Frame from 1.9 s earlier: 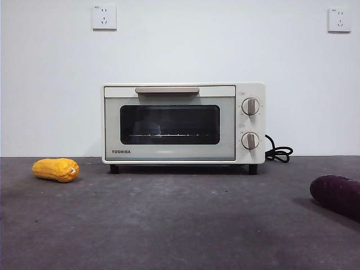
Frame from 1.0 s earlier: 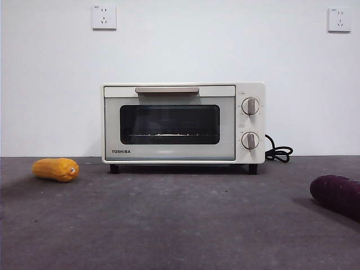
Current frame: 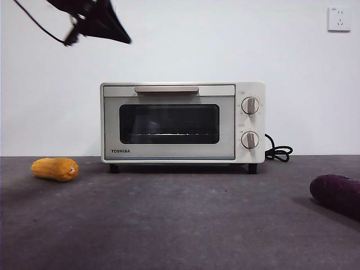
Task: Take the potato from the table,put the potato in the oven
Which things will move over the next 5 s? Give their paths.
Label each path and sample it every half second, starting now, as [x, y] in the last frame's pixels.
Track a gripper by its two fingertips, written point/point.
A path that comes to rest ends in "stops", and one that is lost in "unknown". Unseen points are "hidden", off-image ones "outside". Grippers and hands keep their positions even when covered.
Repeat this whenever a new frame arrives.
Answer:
oven door with glass window: [170, 123] [170, 123] [169, 123] [168, 126] [166, 133] [164, 158] [163, 167] stops
left gripper: [129, 43]/[132, 40] [151, 79]/[154, 77] [150, 87]/[154, 85] [152, 100]/[156, 99] [155, 121]/[159, 120] [152, 152]/[156, 151] [157, 127]/[162, 126] outside outside outside outside
right gripper: outside outside outside outside outside outside outside outside [119, 25]/[123, 30] [0, 77]/[0, 98] [0, 153]/[0, 178]

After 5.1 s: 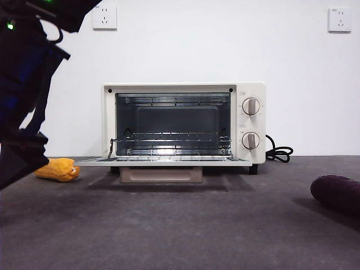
brown potato: hidden hidden [118, 92] [158, 98] [150, 111] [151, 110] [160, 119] [165, 123] [169, 124] [166, 125] [166, 125]
right gripper: [0, 169]/[0, 194] [2, 184]/[3, 200] [102, 98]/[138, 90] [142, 104]/[173, 103] [135, 118]/[166, 117] [135, 114]/[166, 118] [145, 124]/[173, 129] [150, 126]/[177, 133] [154, 127]/[182, 133] [153, 103]/[202, 107] outside

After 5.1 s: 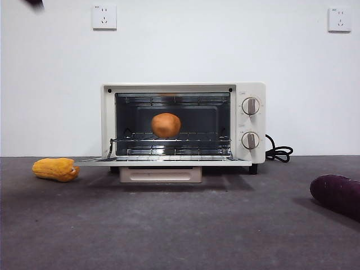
oven door with glass window: [163, 167] [163, 167] [163, 167] [163, 167] [163, 167] [164, 161] [166, 147] [167, 137] [169, 126] [170, 123] [170, 123]
brown potato: [166, 125] [166, 125] [166, 125] [166, 125] [166, 125] [167, 124] [168, 121] [168, 119] [168, 118] [169, 121] [169, 123]
left gripper: [39, 10]/[43, 8] [42, 139]/[47, 135] [53, 161]/[57, 158] [69, 176]/[73, 173] [75, 182]/[78, 179] [82, 176]/[85, 173] [91, 165]/[93, 162] [97, 145]/[99, 142] [106, 117]/[108, 114] [106, 99]/[108, 96] [109, 88]/[110, 85]

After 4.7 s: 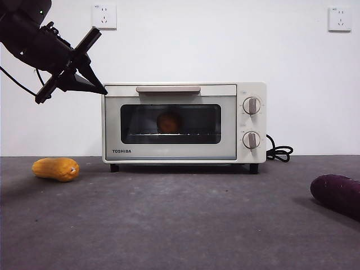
left gripper: [106, 95]/[107, 92] [110, 82]/[111, 79] [89, 2]/[91, 0] outside outside outside outside outside outside outside outside

